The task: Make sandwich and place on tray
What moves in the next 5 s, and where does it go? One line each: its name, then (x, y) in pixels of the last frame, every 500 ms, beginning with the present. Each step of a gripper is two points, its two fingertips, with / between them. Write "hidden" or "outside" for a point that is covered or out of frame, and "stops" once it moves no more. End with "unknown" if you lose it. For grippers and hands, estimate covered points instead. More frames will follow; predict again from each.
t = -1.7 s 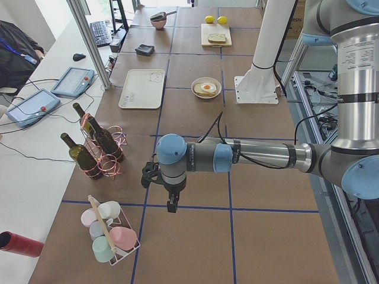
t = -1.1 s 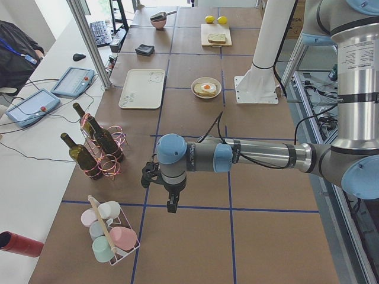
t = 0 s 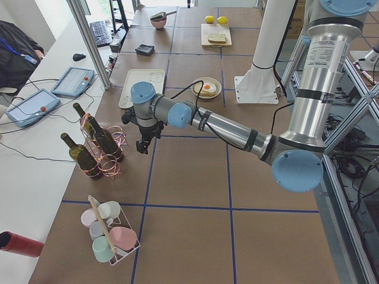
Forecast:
robot's left gripper: (146, 154)/(158, 140) (145, 137)/(156, 124) (153, 126)/(160, 112) (160, 119)/(165, 105) stops
robot's right gripper: (190, 10)/(190, 7) (190, 15)/(190, 13) (198, 27)/(198, 25) (207, 33)/(207, 29) (212, 36)/(212, 32) (216, 37)/(215, 33) (218, 38)/(217, 35) (219, 38)/(218, 36) (219, 37)/(218, 37) (218, 37)/(218, 37) (215, 31)/(215, 31)

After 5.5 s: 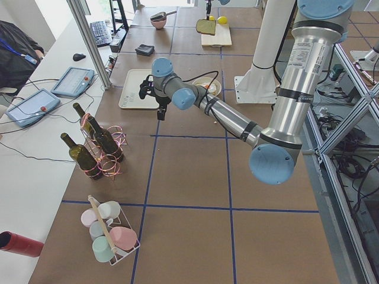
plain bread slice: (206, 27) (206, 44) (206, 62) (207, 76) (207, 84) stops
robot's left gripper: (163, 119)/(167, 105) (162, 120)/(167, 106) (162, 121)/(167, 107) (162, 121)/(167, 106) (162, 121)/(167, 106) (163, 121)/(167, 106) (163, 119)/(168, 105) (174, 110)/(176, 96) (189, 104)/(189, 91) (202, 101)/(201, 94) (207, 101)/(207, 96)
robot's right gripper: (209, 23)/(209, 23) (197, 27)/(197, 27) (202, 53)/(202, 53) (211, 73)/(211, 73) (209, 78)/(209, 78) (206, 78)/(206, 78) (201, 74)/(202, 73) (196, 64)/(197, 58) (191, 49)/(190, 43) (188, 37)/(187, 31) (188, 29)/(186, 24)

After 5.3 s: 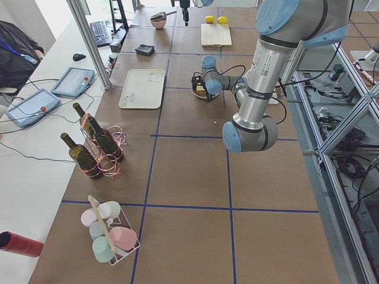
plain bread slice: (205, 86) (205, 83) (203, 77) (192, 75) (169, 76) (148, 79) (137, 83) stops
round cream plate: (206, 88) (205, 85) (204, 80) (193, 77) (171, 77) (152, 80) (141, 85) stops
bread slice with fried egg: (205, 89) (205, 89) hidden hidden (160, 79) (151, 82) (140, 87) stops
robot's left gripper: (209, 101)/(209, 97) (209, 100)/(209, 98) (208, 93)/(208, 92) (202, 84)/(202, 83) (180, 82)/(179, 81) (160, 88)/(159, 88) (154, 90)/(154, 89) (159, 94)/(152, 88) (166, 102)/(159, 90) (164, 107)/(162, 93) (152, 120)/(156, 107)
robot's right gripper: (188, 28)/(186, 23) (188, 27)/(186, 22) (188, 26)/(186, 21) (189, 23)/(187, 18) (190, 16)/(188, 11) (192, 11)/(190, 6) (193, 10)/(191, 6) stops

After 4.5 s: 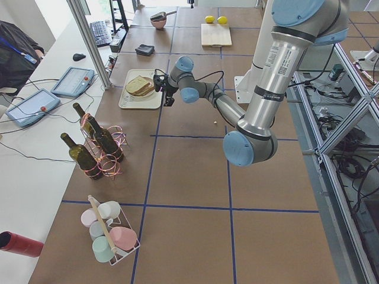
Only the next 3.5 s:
robot's left gripper: (164, 106)/(162, 93) (152, 119)/(157, 105) (138, 145)/(149, 132) (136, 173)/(148, 156) (149, 200)/(157, 181) (159, 211)/(166, 190) (163, 208)/(168, 186) (163, 207)/(168, 186)

